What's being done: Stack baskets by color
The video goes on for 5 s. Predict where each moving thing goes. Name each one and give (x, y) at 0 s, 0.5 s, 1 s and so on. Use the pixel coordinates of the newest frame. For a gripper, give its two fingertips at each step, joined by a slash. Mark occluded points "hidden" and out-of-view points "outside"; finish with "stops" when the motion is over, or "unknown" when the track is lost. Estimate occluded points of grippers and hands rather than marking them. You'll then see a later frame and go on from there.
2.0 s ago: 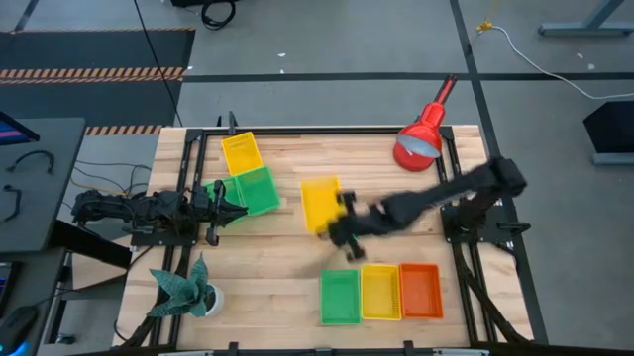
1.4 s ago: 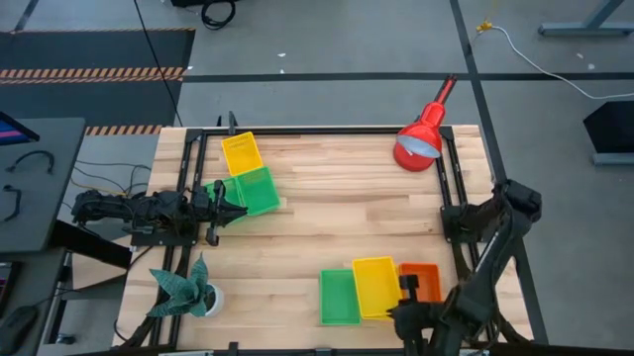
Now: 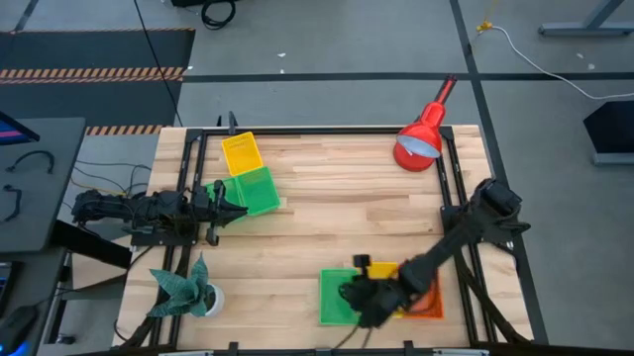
yellow basket: (242, 154) (242, 154) (242, 154) (242, 154) (242, 154) (245, 154) (260, 152) (294, 172) (349, 226) (377, 274) (374, 277)
robot's left gripper: (246, 210)/(246, 213) (231, 189)/(230, 191) (250, 146)/(250, 146) (249, 139)/(252, 141) (255, 147)/(265, 149) (260, 149)/(265, 150) (265, 151)/(266, 151) (295, 159)/(296, 159) (358, 238)/(358, 238) (371, 271)/(372, 271) (376, 282)/(376, 282)
robot's right gripper: (343, 291)/(343, 287) (315, 252)/(315, 249) (323, 239)/(323, 237) (336, 252)/(336, 251) (349, 259)/(349, 258) (377, 273)/(377, 272) (397, 287)/(397, 287) (410, 291)/(410, 291) (427, 296)/(427, 296) (441, 300)/(441, 300) (440, 300)/(440, 299)

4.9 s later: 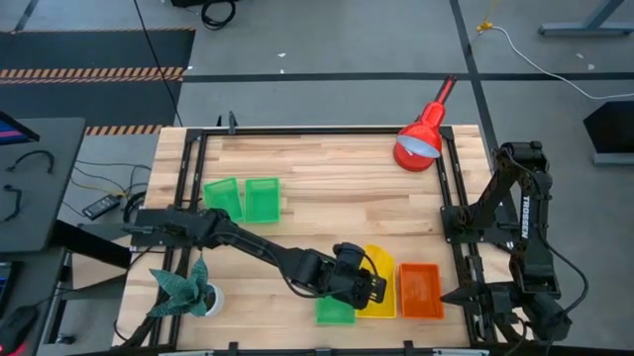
yellow basket: (374, 276) (373, 282) (369, 288) (369, 291) (368, 290) (368, 290) (373, 293) (378, 296) (383, 292) stops
green basket: (336, 296) (324, 295) (321, 295) (321, 295) (321, 295) (321, 295) (321, 295) (321, 295) (321, 294) (323, 294) (336, 293)
robot's left gripper: (373, 278)/(374, 278) (378, 284)/(382, 286) (379, 293)/(387, 299) (377, 246)/(378, 248) (381, 262)/(382, 263) (339, 291)/(339, 291) (306, 269)/(306, 269) (300, 279)/(301, 280) (277, 292)/(277, 292) (296, 298)/(296, 298) (317, 296)/(317, 296)
robot's right gripper: (441, 301)/(441, 300) (438, 299)/(438, 298) (430, 303)/(430, 302) (413, 292)/(413, 292) (418, 297)/(418, 296) (377, 304)/(377, 304) (375, 298)/(375, 298) (378, 297)/(378, 297) (378, 276)/(378, 276) (390, 278)/(390, 277) (388, 286)/(388, 286)

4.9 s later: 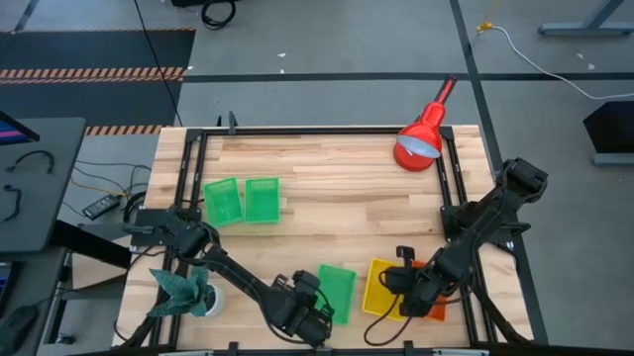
green basket: (263, 200) (263, 200) (263, 200) (264, 201) (268, 206) (271, 211) (335, 269) (349, 281) (346, 282) (343, 283) (347, 287)
green basket: (333, 294) (347, 290) stops
robot's left gripper: (313, 296)/(313, 296) (335, 287)/(335, 287) (341, 277)/(341, 277) (285, 224)/(286, 227) (262, 213)/(264, 226) (281, 235)/(281, 235) (341, 305)/(341, 306) (350, 311)/(350, 313) (347, 311)/(347, 313) (345, 304)/(346, 314) (317, 284)/(320, 290)
robot's right gripper: (388, 283)/(388, 283) (402, 303)/(402, 303) (428, 292)/(428, 292) (415, 299)/(415, 299) (412, 310)/(412, 310) (412, 318)/(412, 318) stops

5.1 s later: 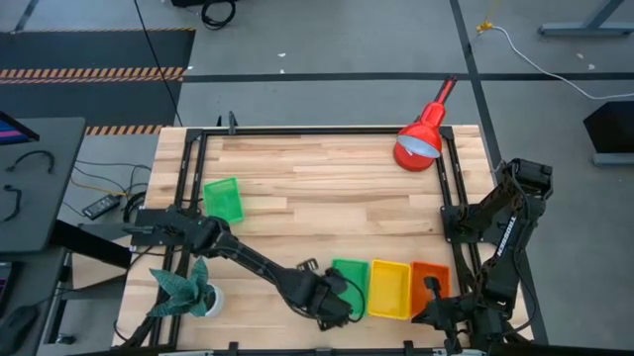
green basket: (223, 202) (223, 202) (222, 202) (218, 205) (229, 204) (230, 204) (262, 220) (296, 241) (330, 265) (357, 284) (353, 285)
robot's left gripper: (326, 293)/(328, 297) (300, 258)/(301, 258) (241, 207)/(247, 214) (229, 220)/(234, 229) (230, 220)/(233, 229) (228, 224)/(227, 235) (252, 235)/(252, 236) (332, 279)/(332, 280) (357, 315)/(357, 317) (357, 308)/(358, 313) (360, 300)/(363, 313)

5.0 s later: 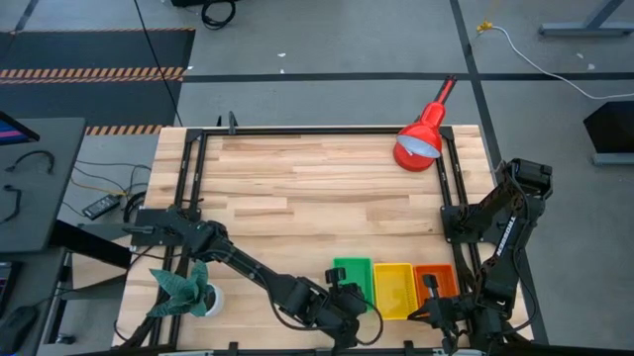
robot's left gripper: (360, 300)/(363, 313) (310, 272)/(312, 277) (296, 280)/(296, 281) (290, 244)/(290, 244) (265, 214)/(265, 214) (248, 202)/(248, 202) (246, 200)/(246, 200) (248, 201)/(248, 202) (248, 201)/(248, 202) (248, 201)/(248, 202) (246, 219)/(246, 221)
robot's right gripper: (408, 318)/(407, 318) (404, 301)/(404, 301) (385, 285)/(385, 285) (394, 262)/(394, 262) (407, 236)/(406, 236) (416, 223)/(416, 223) (404, 228)/(404, 227) (394, 205)/(394, 205) (393, 200)/(393, 200) stops

